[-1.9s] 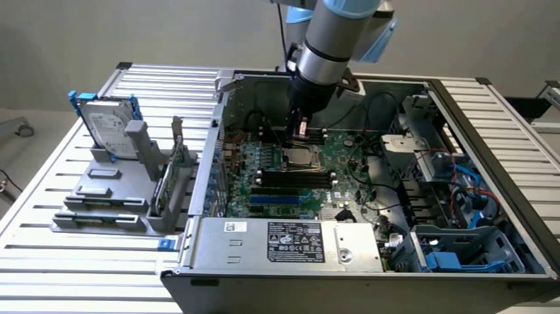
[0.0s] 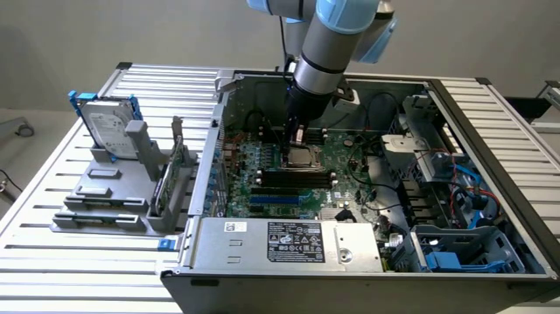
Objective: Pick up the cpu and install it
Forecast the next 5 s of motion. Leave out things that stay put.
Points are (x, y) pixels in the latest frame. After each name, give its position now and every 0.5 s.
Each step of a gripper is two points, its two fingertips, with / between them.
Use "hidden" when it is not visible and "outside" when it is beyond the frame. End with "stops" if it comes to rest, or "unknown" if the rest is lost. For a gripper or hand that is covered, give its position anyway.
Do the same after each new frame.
gripper: (285, 152)/(285, 152) (284, 153)/(284, 153) (284, 154)/(284, 153) (284, 154)/(284, 154) (284, 155)/(284, 155) (284, 154)/(284, 154) (284, 152)/(284, 152) (282, 151)/(282, 151) (279, 151)/(279, 151) (274, 148)/(274, 148) (270, 144)/(270, 144)

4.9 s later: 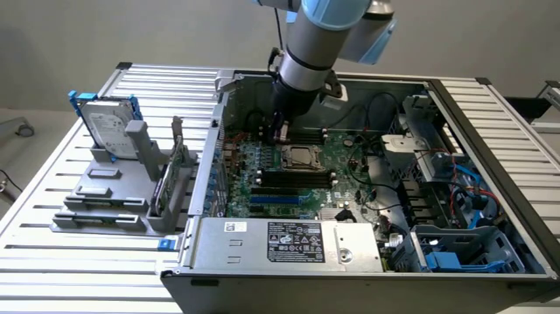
gripper: (271, 145)/(271, 144) (266, 142)/(266, 142) (263, 141)/(263, 141) (260, 139)/(260, 139) (258, 138)/(258, 138) (257, 136)/(257, 135) (258, 133)/(258, 133) (259, 132)/(259, 132) stops

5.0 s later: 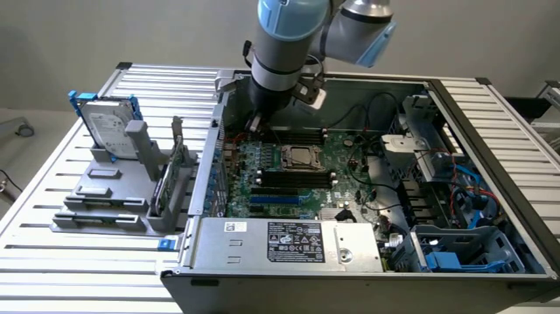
metal CPU socket lever: (277, 136) (277, 136) (277, 136) (277, 135) (277, 135) (279, 135) (281, 134) (283, 134) (287, 134) (294, 136) (294, 136)
gripper: (262, 130)/(262, 130) (259, 129)/(259, 129) (260, 128)/(260, 128) (263, 128)/(263, 128) (266, 127)/(266, 127) (269, 126)/(269, 126) (274, 127)/(274, 127) (278, 128)/(278, 128) (281, 129)/(281, 128) stops

